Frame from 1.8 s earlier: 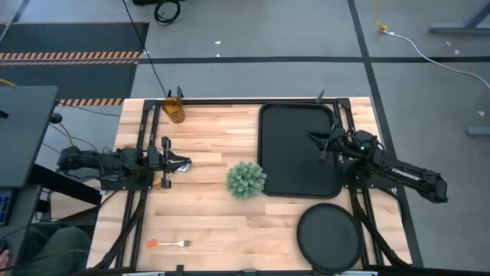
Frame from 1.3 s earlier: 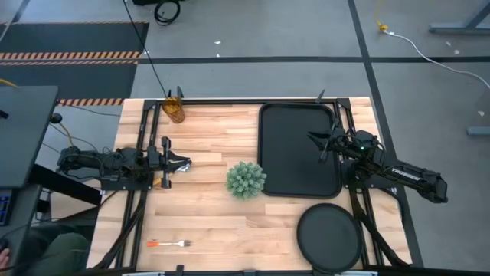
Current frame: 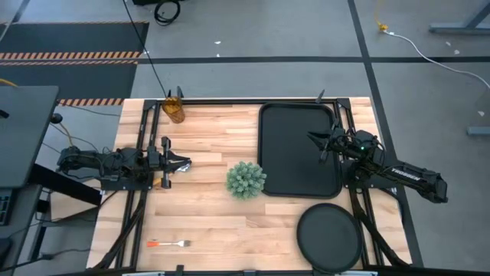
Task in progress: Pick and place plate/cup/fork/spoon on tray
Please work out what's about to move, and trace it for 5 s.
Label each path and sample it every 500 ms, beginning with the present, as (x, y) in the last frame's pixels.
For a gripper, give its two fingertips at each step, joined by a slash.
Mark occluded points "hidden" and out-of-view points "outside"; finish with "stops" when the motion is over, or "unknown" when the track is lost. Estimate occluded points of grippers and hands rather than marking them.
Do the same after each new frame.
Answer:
robot's left gripper: (190, 160)/(190, 161) (190, 160)/(190, 161) (190, 160)/(190, 161) (190, 160)/(190, 161) (190, 160)/(190, 161) (190, 159)/(190, 161) (188, 173)/(187, 174) (182, 182)/(181, 183) (192, 183)/(191, 184) (226, 177)/(227, 185) (251, 174)/(254, 190)

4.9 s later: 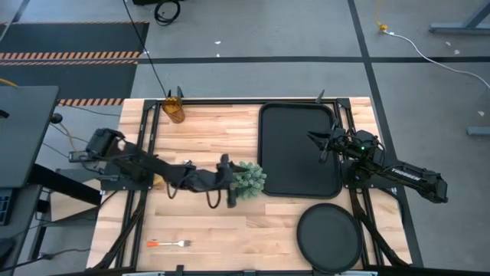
green potted plant: (246, 180) (246, 180) (246, 180) (246, 172) (241, 144) (241, 116) (250, 110) (248, 105) stops
robot's left gripper: (250, 171)/(253, 187) (242, 169)/(248, 183) (240, 167)/(246, 180) (244, 171)/(245, 173) (241, 136)/(241, 136) (237, 107)/(238, 108) (253, 103)/(254, 103) (246, 94)/(247, 95) (248, 96)/(251, 98) (256, 103)/(263, 110) (275, 175)/(273, 186)

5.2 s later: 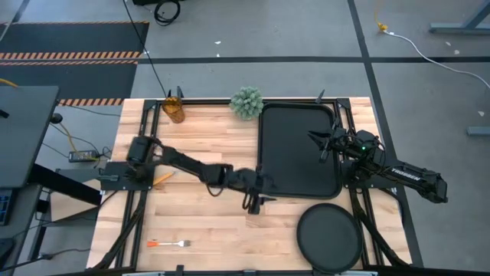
black rectangular tray: (299, 150) (299, 150) (299, 151) (301, 151) (304, 150) (302, 163) (287, 182) (269, 202) (263, 182) (260, 174) (260, 174)
robot's left gripper: (278, 188)/(276, 198) (277, 189)/(276, 197) (273, 191)/(272, 200) (274, 194)/(274, 197) (279, 193)/(278, 195) (274, 202)/(273, 204) (247, 204)/(246, 206) (210, 213)/(207, 215) (204, 192)/(203, 193) (217, 193)/(217, 194) (237, 210)/(236, 211)

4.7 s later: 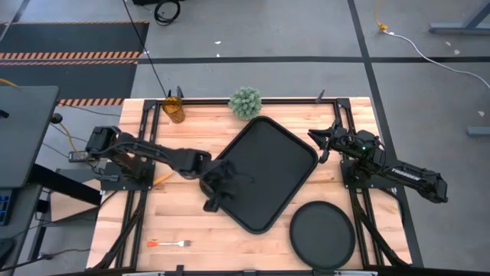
black rectangular tray: (260, 174) (260, 174) (260, 173) (260, 172) (251, 174) (243, 175) stops
robot's left gripper: (233, 200)/(233, 200) (233, 219)/(233, 219) (213, 204)/(213, 204) (233, 207)/(233, 208) (227, 211)/(227, 212) (209, 179)/(209, 180) (234, 178)/(234, 178) (245, 184)/(246, 187) (242, 214)/(241, 219) (240, 184)/(241, 188) (255, 177)/(256, 181)

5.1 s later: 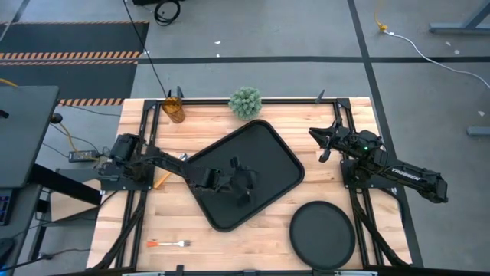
black rectangular tray: (243, 175) (243, 175) (243, 175) (243, 176) (243, 179) (243, 179) (243, 179) (243, 179) (243, 179) (243, 179) (243, 187)
robot's left gripper: (259, 172)/(260, 176) (285, 173)/(286, 175) (292, 179)/(292, 179) (288, 191)/(288, 191) (297, 182)/(297, 182) (296, 190)/(296, 191) (293, 187)/(293, 187) (292, 182)/(292, 182) (288, 179)/(288, 179) (286, 190)/(286, 190) (276, 212)/(276, 212)

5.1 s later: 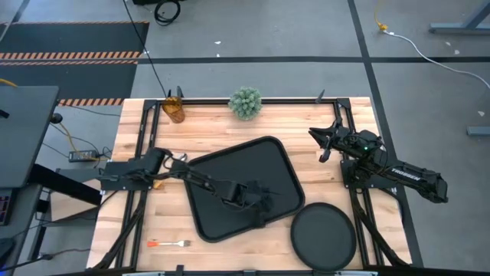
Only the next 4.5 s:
black rectangular tray: (243, 189) (243, 189) (243, 189) (246, 186) (249, 184) (249, 182) (248, 181) stops
robot's left gripper: (266, 204)/(266, 205) (210, 182)/(210, 182) (195, 176)/(195, 176) (195, 165)/(195, 165) (211, 153)/(212, 153) (211, 174)/(211, 174) (199, 165)/(203, 168) (202, 149)/(207, 153) (207, 137)/(213, 141) (228, 140)/(233, 144)

